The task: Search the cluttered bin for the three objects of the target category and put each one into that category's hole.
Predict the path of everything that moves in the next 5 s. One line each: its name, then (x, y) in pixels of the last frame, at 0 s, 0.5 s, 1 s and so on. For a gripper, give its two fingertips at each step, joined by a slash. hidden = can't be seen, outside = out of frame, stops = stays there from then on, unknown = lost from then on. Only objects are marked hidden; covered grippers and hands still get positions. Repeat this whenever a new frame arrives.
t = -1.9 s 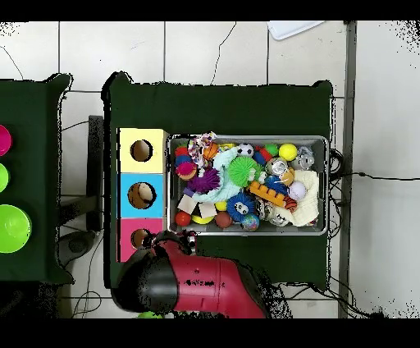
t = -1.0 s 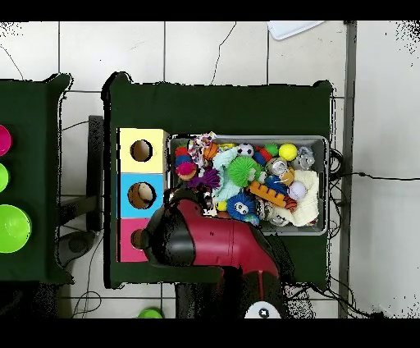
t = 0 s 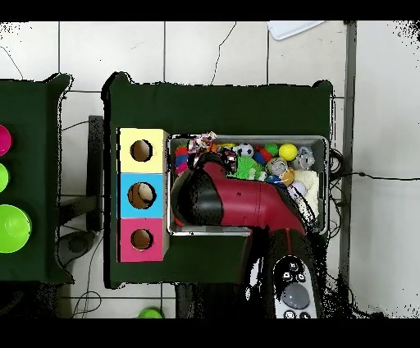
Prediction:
gripper: (212, 147)/(227, 146) (215, 123)/(230, 121) (212, 102)/(227, 100) (209, 97)/(224, 95) (207, 104)/(221, 101) (204, 117)/(218, 115) (200, 128)/(213, 126) (200, 127)/(213, 125) (200, 122)/(213, 120) (199, 116)/(212, 114) (197, 123)/(210, 120)

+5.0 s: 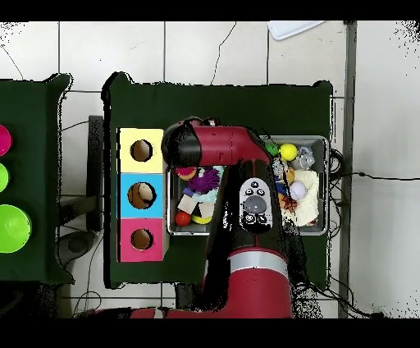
gripper: (197, 123)/(210, 120) (200, 127)/(212, 124) (207, 127)/(208, 126) (214, 137)/(214, 137) (215, 139)/(215, 139) (215, 138)/(215, 138) (208, 138)/(215, 136) (203, 138)/(216, 136) stops

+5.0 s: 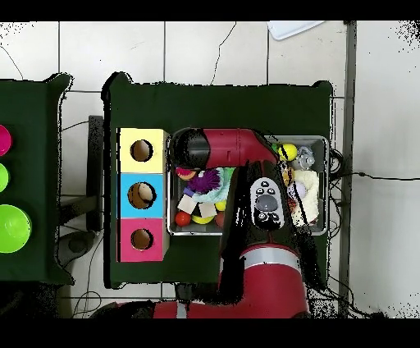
multicolored polka-dot cloth: hidden hidden hidden hidden hidden hidden hidden hidden (196, 157) (184, 162) (175, 166)
gripper: (201, 140)/(214, 138) (200, 143)/(213, 141) (200, 146)/(212, 144) (204, 146)/(204, 146) (204, 146)/(204, 146) (197, 148)/(197, 148) (191, 151)/(191, 151) (187, 151)/(187, 151) (175, 153)/(175, 153) (161, 160)/(161, 160) (149, 169)/(149, 169)

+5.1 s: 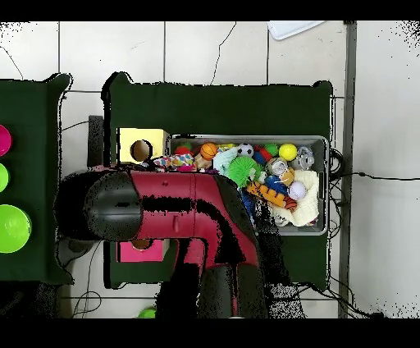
multicolored polka-dot cloth: (173, 167) (147, 171) (145, 176) (137, 178) (134, 185) (138, 179) (138, 179) (132, 181) (128, 188) (119, 177) (117, 172)
gripper: (148, 172)/(148, 172) (138, 178)/(138, 178) (125, 181)/(125, 181) (119, 186)/(119, 186) (120, 191)/(120, 191) (121, 184)/(121, 184) (117, 185)/(117, 185) (110, 191)/(110, 191) (105, 195)/(105, 195) (100, 186)/(100, 186) (96, 179)/(96, 179)

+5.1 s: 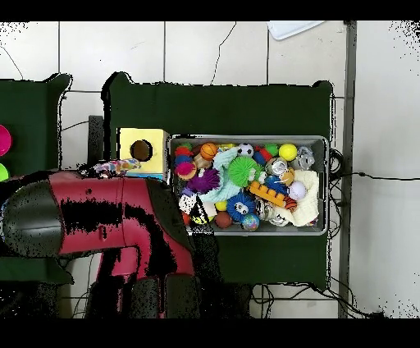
multicolored polka-dot cloth: (117, 172) (120, 173) (125, 170) (127, 170) (127, 168) (129, 164) (130, 162) (132, 159) (132, 151) (130, 147) (130, 143)
gripper: (96, 177)/(96, 177) (100, 176)/(100, 176) (106, 175)/(106, 175) (107, 175)/(107, 175) (107, 170)/(107, 170) (111, 169)/(111, 169) (114, 168)/(114, 168) (119, 159)/(119, 159) (130, 150)/(130, 150) (131, 145)/(131, 145) (134, 143)/(134, 143)

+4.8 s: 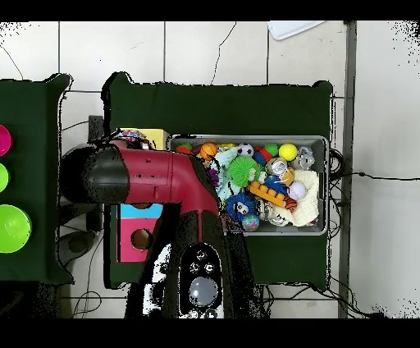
gripper: (133, 143)/(133, 143) (136, 144)/(136, 144) (137, 145)/(137, 145) (140, 147)/(140, 147) (144, 154)/(144, 154) (144, 160)/(144, 160) (144, 160)/(144, 160) (142, 156)/(142, 156) (142, 152)/(142, 152) stops

